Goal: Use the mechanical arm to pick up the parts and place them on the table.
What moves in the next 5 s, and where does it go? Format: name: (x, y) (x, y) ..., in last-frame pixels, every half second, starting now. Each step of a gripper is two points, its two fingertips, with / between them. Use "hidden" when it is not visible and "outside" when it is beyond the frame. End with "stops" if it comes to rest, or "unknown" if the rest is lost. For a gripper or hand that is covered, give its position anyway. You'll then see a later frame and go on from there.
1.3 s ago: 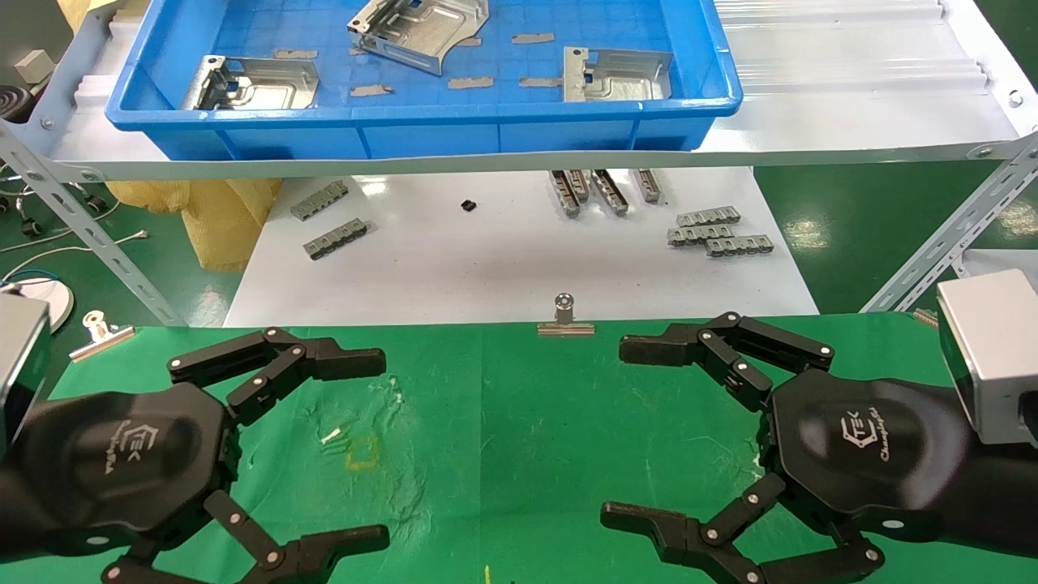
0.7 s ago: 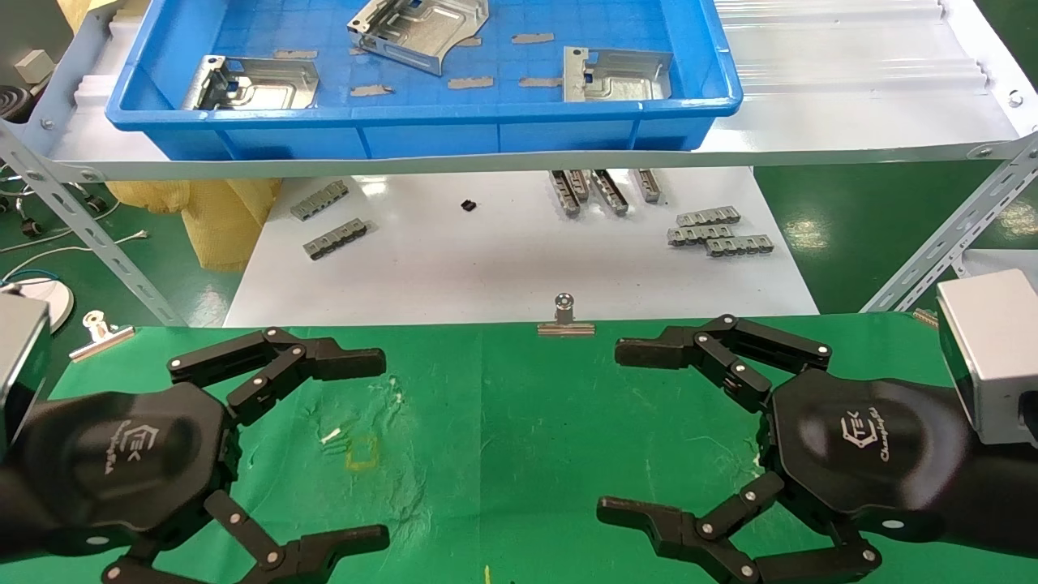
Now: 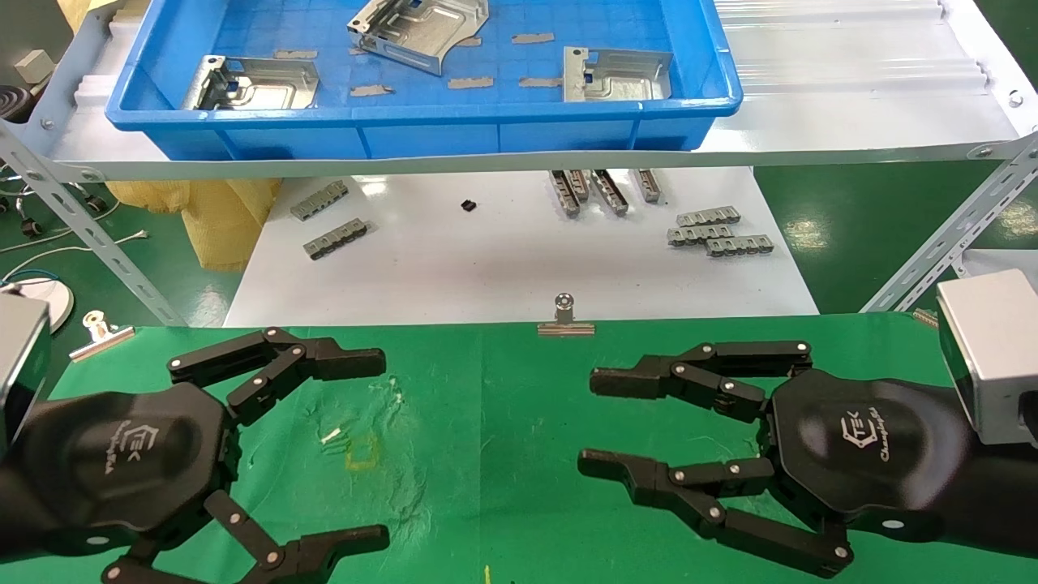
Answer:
silver stamped metal bracket: (420, 28) (420, 28) (420, 28) (420, 28) (420, 28) (420, 28) (420, 28) (420, 28) (429, 6) (460, 27) (464, 99)
robot's left gripper: (381, 520)/(380, 377) (381, 520)/(380, 377) (376, 465)/(369, 334) (392, 162)/(354, 82) outside (427, 15)/outside (416, 15)/outside (407, 9)/outside outside outside (432, 51)/(427, 35)
robot's right gripper: (646, 459)/(649, 386) (639, 431)/(640, 408) (639, 422)/(639, 416) (639, 422)/(639, 416) (639, 422)/(639, 416) (639, 422)/(639, 416) (639, 430)/(640, 409) (645, 457)/(648, 387) (658, 483)/(661, 370) (665, 493)/(667, 364) (665, 493)/(667, 364)

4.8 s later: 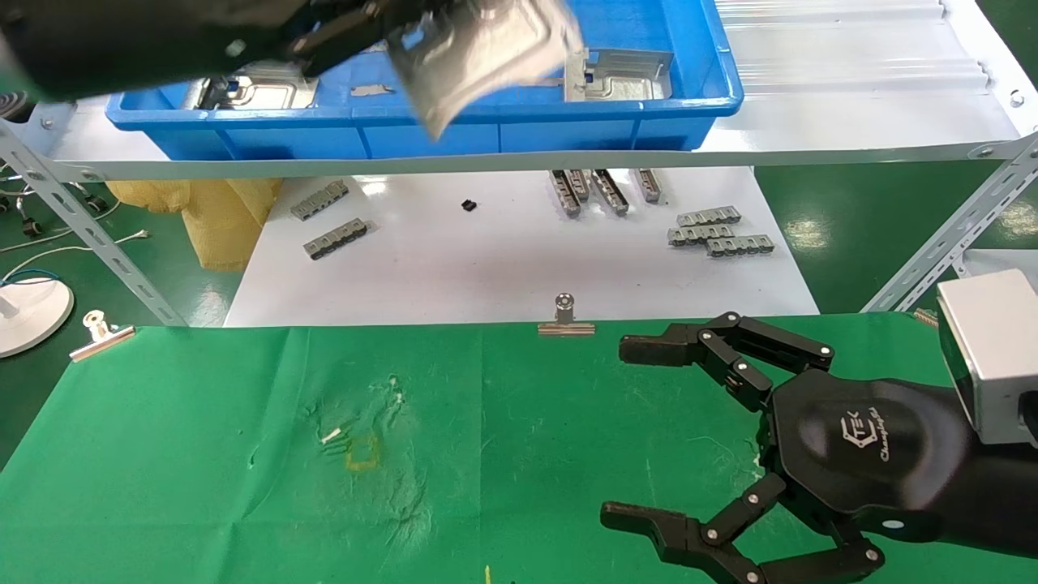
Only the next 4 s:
silver stamped metal bracket: (482, 47) (438, 178) (394, 309) (350, 440) (356, 445) stops
robot's left gripper: outside (402, 171)/(400, 155) (365, 347)/(365, 335) (357, 395)/(357, 384) (363, 394)/(364, 378) (369, 383)/(365, 344) (368, 392)/(360, 326) (380, 390)/(366, 312) (385, 396)/(370, 309)

